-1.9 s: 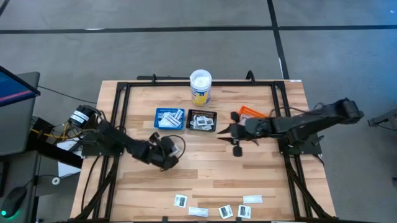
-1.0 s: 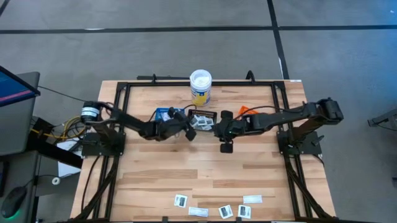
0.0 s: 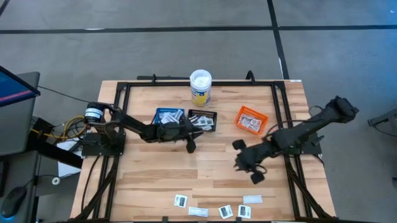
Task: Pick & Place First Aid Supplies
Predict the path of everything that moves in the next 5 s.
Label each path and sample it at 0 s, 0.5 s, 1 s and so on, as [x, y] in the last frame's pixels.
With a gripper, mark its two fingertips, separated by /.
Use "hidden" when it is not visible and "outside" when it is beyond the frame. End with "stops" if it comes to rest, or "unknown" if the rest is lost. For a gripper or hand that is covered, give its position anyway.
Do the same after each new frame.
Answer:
long white wrapped bandage: [252, 199] [252, 199] [252, 199] [252, 199] [247, 199] [244, 179] [231, 157] [216, 137] [207, 128] [205, 126] [207, 124]
robot's right gripper: [234, 169]/[233, 166] [246, 180]/[245, 178] [252, 196]/[249, 190] [251, 200]/[246, 195] [244, 195]/[242, 193] [241, 180]/[241, 180] [226, 135]/[226, 135] [216, 129]/[216, 129] [207, 129]/[207, 129] [206, 130]/[206, 130] [209, 126]/[209, 126]

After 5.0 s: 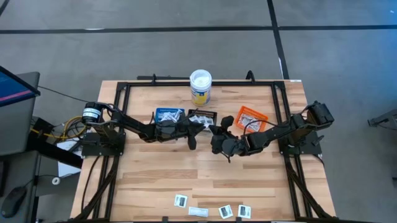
long white wrapped bandage: [207, 124] [208, 125] [208, 126] [207, 128] [207, 129] [207, 130] [208, 133] [207, 134] stops
robot's left gripper: [205, 125]/[205, 127] [204, 125]/[206, 128] [204, 125]/[206, 130] [204, 126]/[206, 131] [205, 129]/[206, 130] [205, 129]/[205, 129] [206, 136]/[206, 136] stops
robot's right gripper: [209, 126]/[209, 126] [210, 128]/[210, 128] [211, 130]/[211, 130] [209, 132]/[209, 132] [208, 131]/[208, 131] [208, 133]/[209, 131] [206, 138]/[207, 132] stops

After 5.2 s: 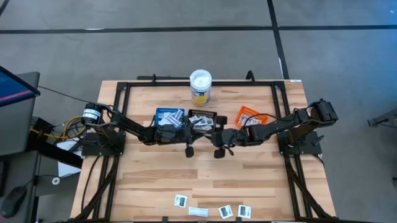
long white wrapped bandage: [205, 133] [204, 132] [203, 131] [189, 125] [167, 121] [166, 124] [168, 129] [171, 135] [172, 139] [173, 138] [175, 132]
robot's left gripper: [205, 134]/[205, 134] [206, 134]/[206, 134] [206, 135]/[206, 135] [194, 122]/[194, 123] [166, 117]/[166, 117] [166, 117]/[168, 119] [175, 118]/[177, 120] [177, 129]/[178, 131] [172, 145]/[173, 147] [171, 140]/[172, 142] [176, 147]/[176, 147]

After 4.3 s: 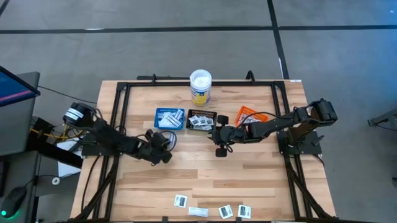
long white wrapped bandage: [172, 141] [174, 135] [177, 129] [175, 122] [166, 118] stops
robot's left gripper: [169, 140]/[171, 142] [171, 142]/[171, 142] [184, 144]/[184, 144] [173, 123]/[174, 123] [169, 119]/[171, 121] [170, 121]/[171, 122] [166, 115]/[168, 116] [180, 119]/[181, 121] [182, 129]/[182, 132] [182, 133]/[182, 135] [182, 138]/[182, 140]
robot's right gripper: [208, 137]/[208, 134] [208, 137]/[208, 134] [207, 137]/[207, 134] [207, 137]/[207, 134] [207, 137]/[207, 134] [207, 137]/[207, 134] [207, 136]/[207, 133] [207, 154]/[206, 151] [232, 184]/[230, 181] [251, 198]/[245, 193] [244, 206]/[238, 202]

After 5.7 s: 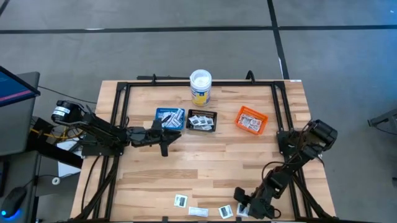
square white wipe packet: [243, 210] [237, 184] [226, 163] [226, 163] [226, 163] [225, 162] [219, 158] stops
robot's right gripper: [248, 215]/[242, 212] [240, 183]/[235, 179] [220, 164]/[218, 159] [227, 160]/[227, 155] [228, 158]/[229, 154] [228, 157]/[229, 155] [214, 140]/[214, 140] [225, 150]/[225, 149] [231, 152]/[231, 151] [230, 151]/[230, 151] [223, 153]/[223, 152]

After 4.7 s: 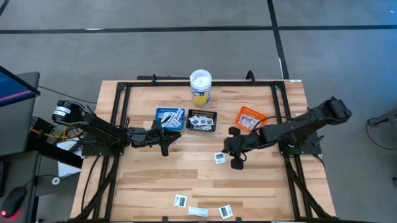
square white wipe packet: [220, 158] [219, 159] [218, 159] [217, 160] [217, 159] [218, 159] [212, 151] [204, 133] [201, 122] stops
robot's right gripper: [223, 151]/[223, 151] [224, 155]/[225, 152] [222, 158]/[222, 153] [218, 157]/[219, 153] [219, 156]/[220, 152] [219, 154]/[219, 153] [217, 153]/[217, 153] [204, 127]/[204, 127] [205, 118]/[205, 118] [209, 128]/[210, 123] [234, 161]/[233, 156]

